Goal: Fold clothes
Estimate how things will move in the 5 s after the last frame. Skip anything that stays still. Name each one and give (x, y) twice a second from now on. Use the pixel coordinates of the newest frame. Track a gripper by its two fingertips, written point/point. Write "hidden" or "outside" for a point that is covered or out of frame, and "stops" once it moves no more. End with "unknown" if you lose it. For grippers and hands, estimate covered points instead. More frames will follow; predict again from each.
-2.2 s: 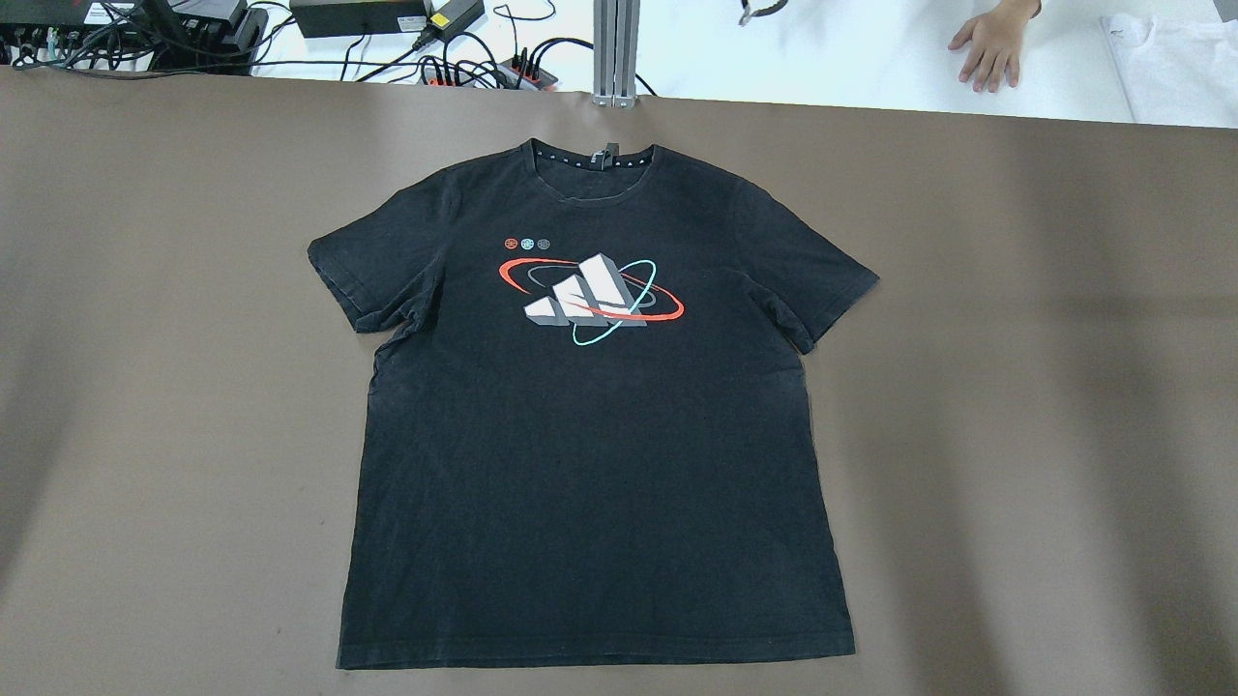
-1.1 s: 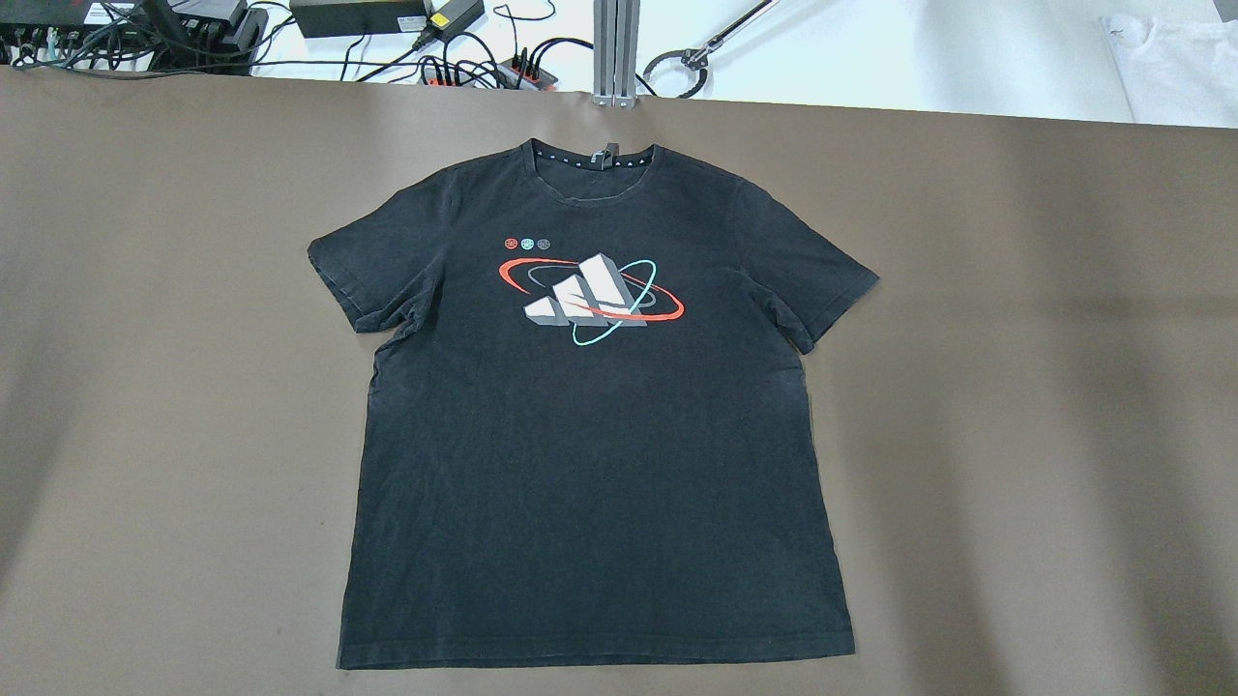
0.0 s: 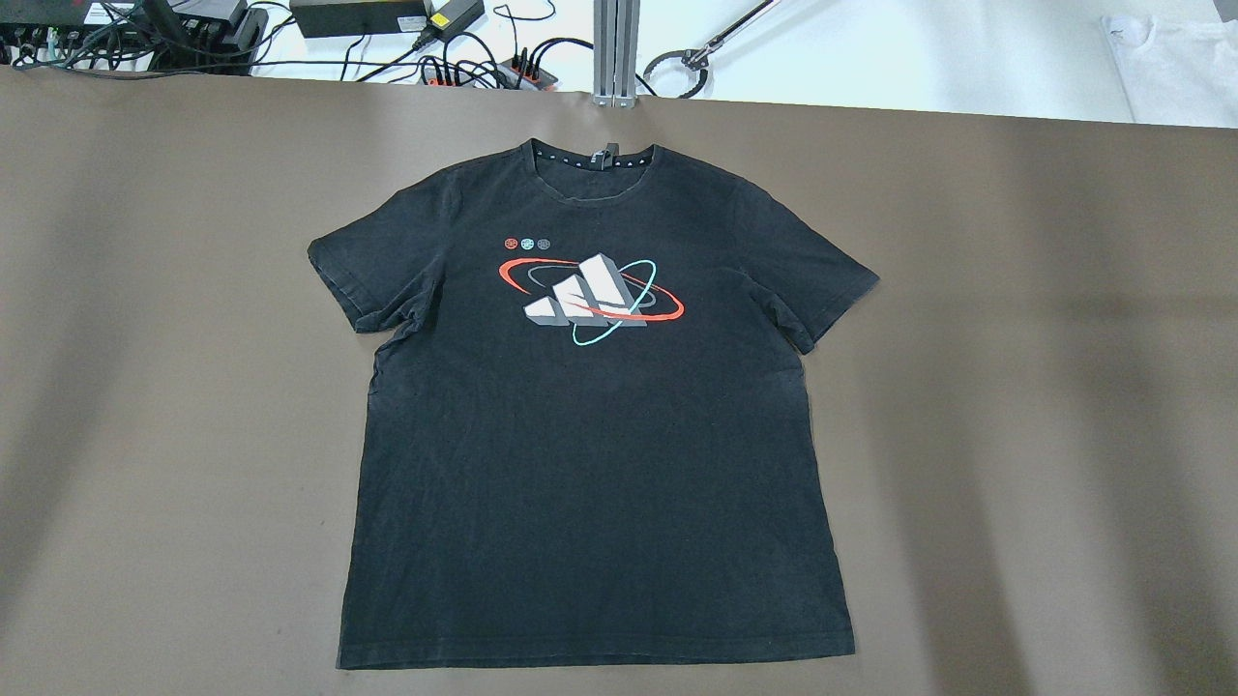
robot's left gripper: outside outside (17, 143)/(86, 178) (155, 205)/(215, 230) (235, 234)/(289, 252) (272, 244)/(323, 260) (301, 252)/(329, 261) (311, 251)/(330, 257) (327, 246)/(328, 247) (375, 215)/(376, 215) (471, 212)/(473, 211)
robot's right gripper: outside outside (1189, 235)/outside (1036, 268)/(1105, 254) (998, 281)/(1063, 267) (992, 284)/(1057, 270) stops

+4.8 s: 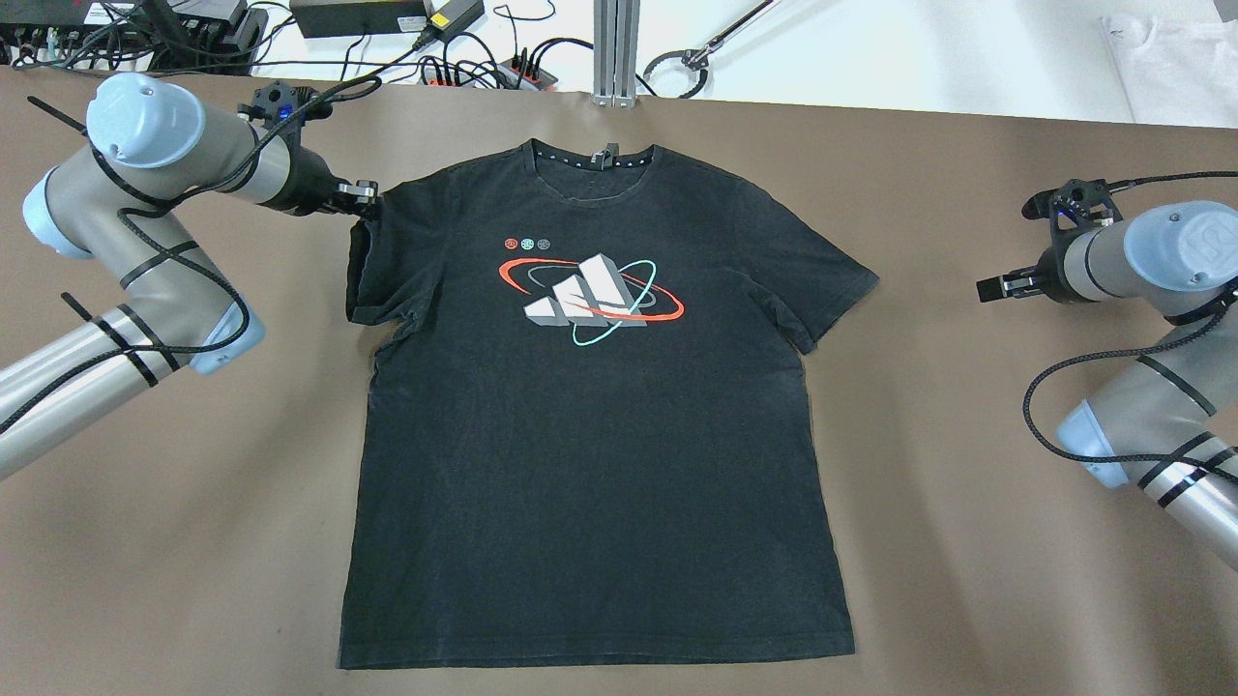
robot's left gripper: (427, 205)/(428, 205) (510, 227)/(511, 227) (536, 239)/(537, 239) (531, 232)/(562, 226) (513, 233)/(576, 221) (512, 236)/(575, 225) (507, 241)/(570, 230) (504, 242)/(566, 232) (504, 242)/(566, 232) (500, 233)/(563, 225) (478, 223)/(540, 217)
robot's right gripper: (988, 288)/(1053, 274) (988, 288)/(1052, 275) (985, 291)/(1049, 277) (976, 286)/(1040, 273) (909, 257)/(970, 254) (853, 256)/(910, 262) (849, 266)/(899, 274) (855, 269)/(883, 274) (862, 270)/(872, 272) (842, 249)/(843, 249) (775, 211)/(776, 211)

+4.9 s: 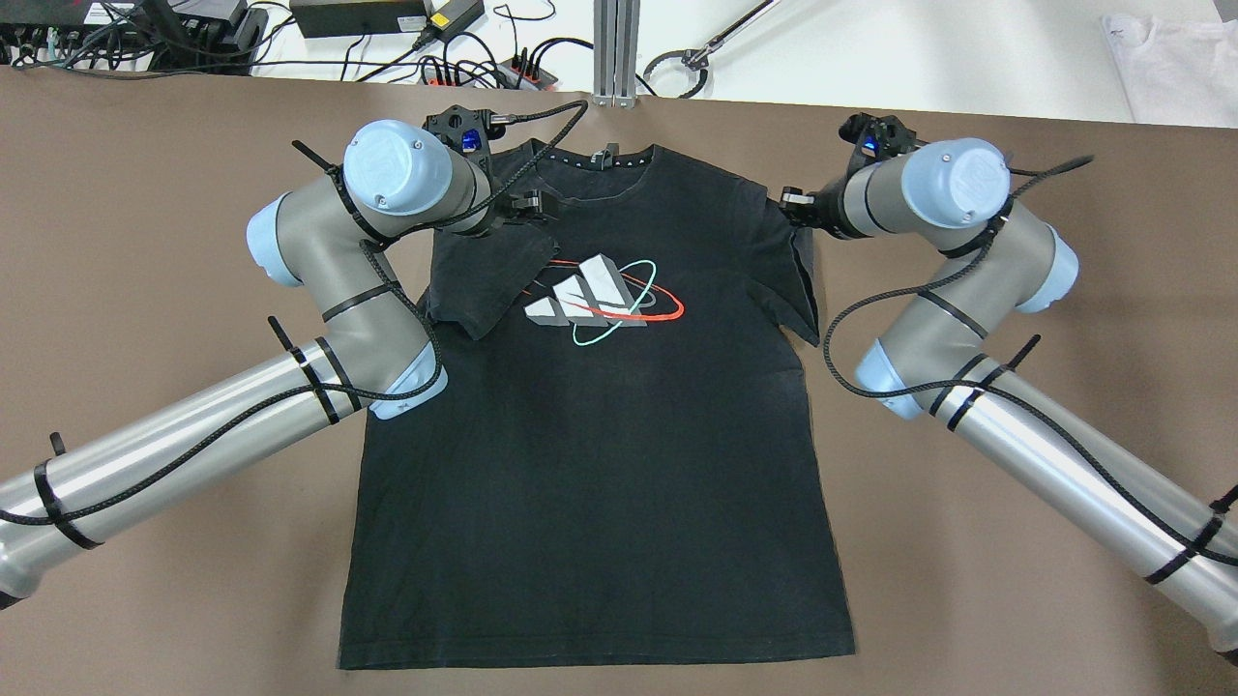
robot's left gripper: (481, 223)/(544, 218) (470, 223)/(533, 218) (469, 223)/(531, 218) (467, 219)/(530, 215) (454, 222)/(517, 217) (402, 286)/(465, 272) (373, 426)/(435, 401) (366, 559)/(429, 530) (349, 637)/(415, 613) (326, 673)/(392, 653) (346, 665)/(380, 655)
robot's right gripper: (795, 217)/(795, 217) (704, 207)/(704, 207) (666, 211)/(667, 211) (649, 206)/(671, 214) (610, 224)/(672, 239) (594, 279)/(658, 296) (669, 406)/(734, 432) (717, 503)/(781, 535) (742, 557)/(807, 588) (748, 563)/(813, 594) (748, 565)/(813, 596)

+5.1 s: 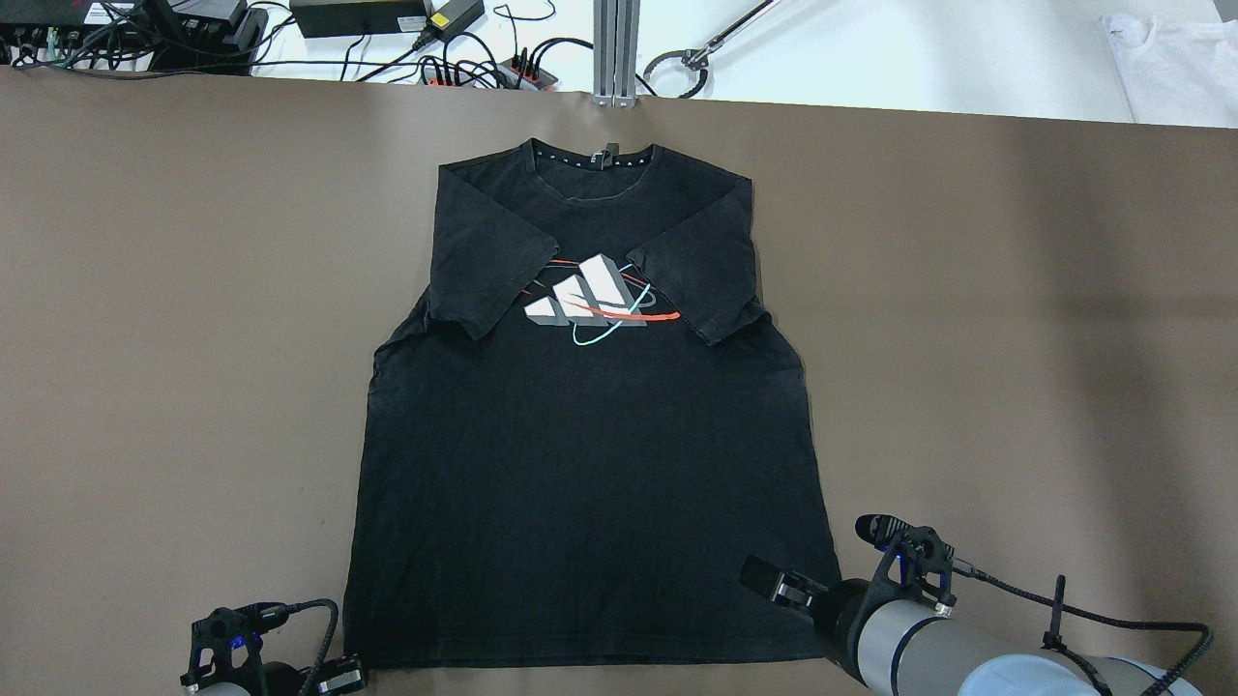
robot's right gripper: (748, 565)/(813, 596) (749, 565)/(813, 596) (749, 565)/(814, 595) (752, 566)/(817, 596) (779, 578)/(844, 607) (838, 625)/(897, 648) (831, 641)/(876, 658) (846, 645)/(856, 649) (848, 645)/(857, 649) (838, 643)/(862, 652) (847, 646)/(851, 647)

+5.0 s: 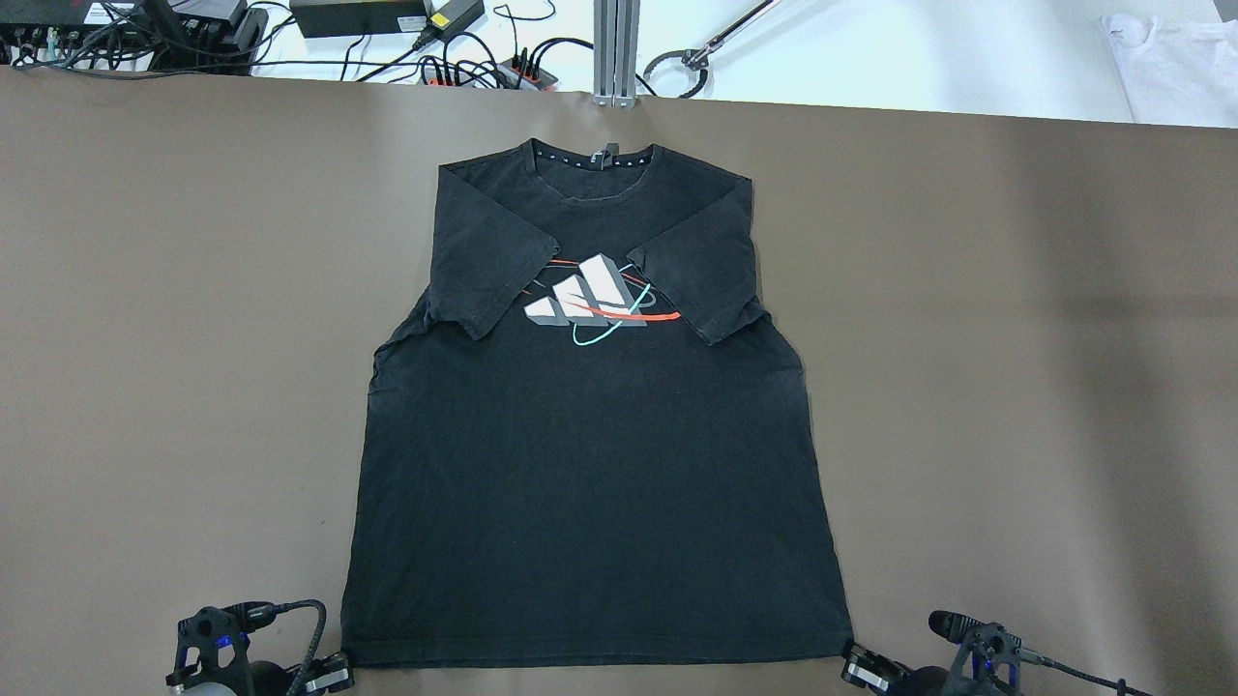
black printed T-shirt: (592, 423) (592, 423) (587, 422) (573, 412) (565, 456) (565, 476) (569, 486) (572, 492) (568, 444) (569, 412) (569, 403)
robot's left gripper: (351, 657)/(353, 656) (351, 651)/(354, 650) (310, 604)/(313, 604) (285, 542)/(288, 542) (276, 647)/(278, 646) outside (285, 591)/(287, 590) (318, 436)/(320, 436) (317, 357)/(319, 357) (324, 316)/(326, 315) (352, 300)/(354, 299)
robot's right gripper: (848, 646)/(850, 647) (836, 642)/(837, 642) (835, 591)/(837, 591) (811, 532)/(812, 533) (827, 679)/(828, 679) outside outside (801, 531)/(802, 531) (826, 395)/(827, 395) (847, 332)/(848, 333) (799, 300)/(800, 300)

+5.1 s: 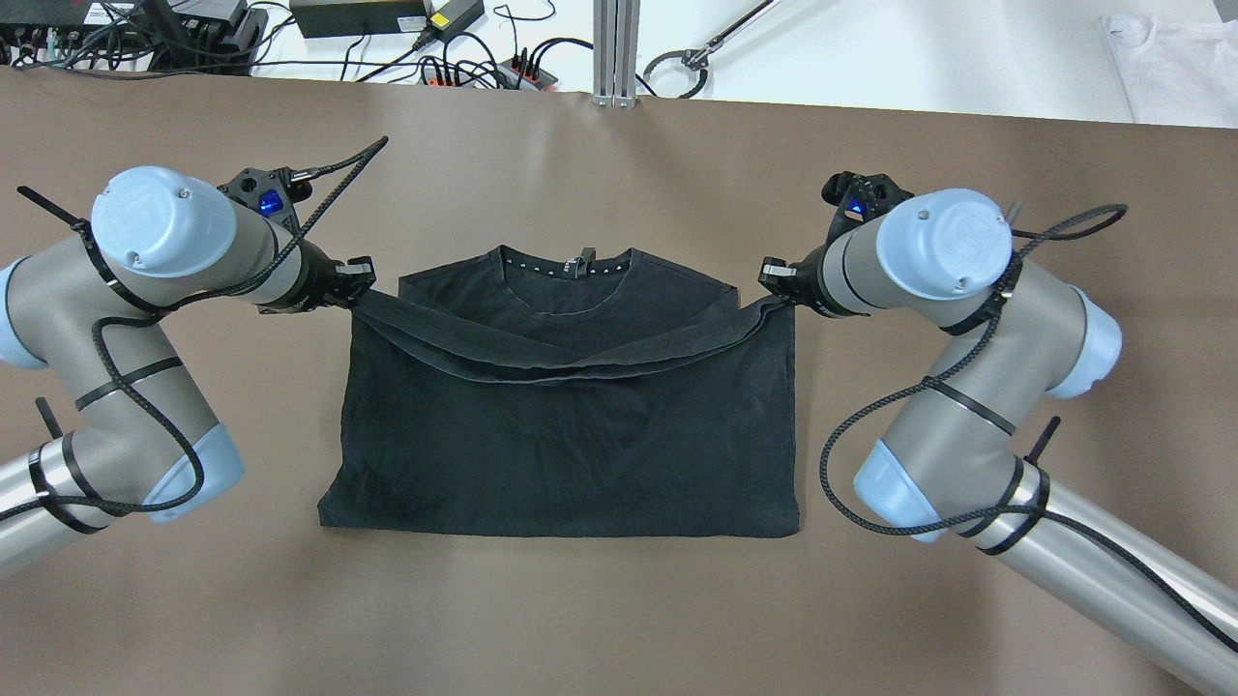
black printed T-shirt: (569, 400) (564, 392) (560, 384) (556, 376) stops
robot's left gripper: (351, 299)/(353, 299) (354, 297)/(356, 297) (353, 296)/(355, 296) (340, 270)/(342, 270) (321, 257)/(347, 256) (268, 278)/(333, 280) (289, 396)/(350, 402) (301, 449)/(353, 454) (313, 460)/(355, 466) (327, 466)/(350, 469) (337, 451)/(338, 452)
robot's right gripper: (786, 294)/(787, 294) (776, 297)/(777, 298) (779, 300)/(780, 300) (788, 290)/(789, 290) (779, 281)/(804, 285) (755, 280)/(818, 284) (739, 290)/(802, 294) stops

